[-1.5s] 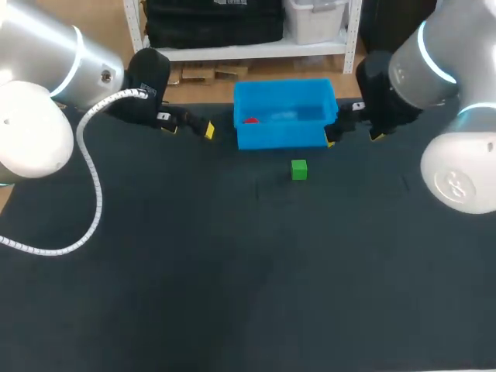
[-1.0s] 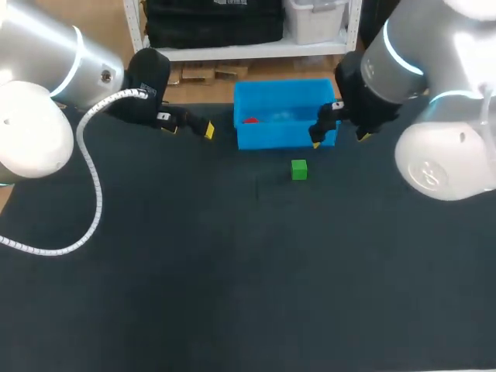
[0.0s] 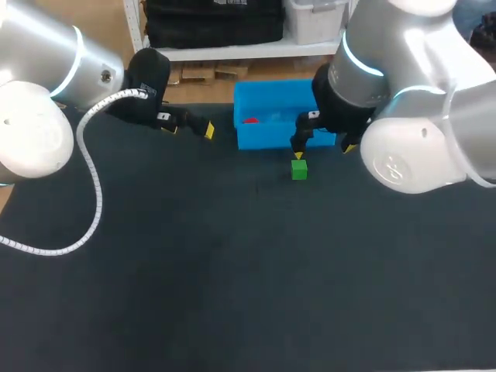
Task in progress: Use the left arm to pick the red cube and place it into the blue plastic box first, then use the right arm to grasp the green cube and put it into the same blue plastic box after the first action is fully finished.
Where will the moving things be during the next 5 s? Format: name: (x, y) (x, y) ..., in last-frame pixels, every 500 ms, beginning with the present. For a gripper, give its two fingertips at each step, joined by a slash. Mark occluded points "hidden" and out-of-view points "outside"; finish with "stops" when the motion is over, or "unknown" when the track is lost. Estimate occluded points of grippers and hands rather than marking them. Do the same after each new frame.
robot's right gripper: (300, 156)/(342, 150) (288, 156)/(330, 150) (279, 155)/(321, 149) (274, 160)/(315, 153) (272, 163)/(313, 158) (270, 166)/(311, 162) (273, 170)/(313, 166) (278, 172)/(318, 169) (276, 173)/(315, 170) (278, 176)/(317, 172) (282, 175)/(312, 173)

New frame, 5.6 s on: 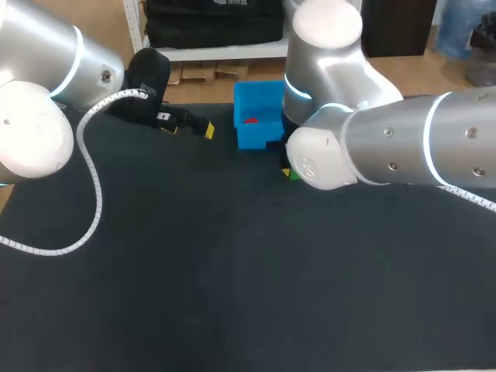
green cube: (298, 170) (297, 159) (296, 149) (295, 134) (298, 115) (301, 98) (301, 88) (300, 78) stops
robot's right gripper: (290, 174)/(303, 173) (291, 167)/(304, 166) (289, 155)/(303, 154) (286, 138)/(300, 138) (290, 119)/(304, 119) (292, 100)/(306, 100) (292, 91)/(306, 90) (291, 81)/(305, 80) stops

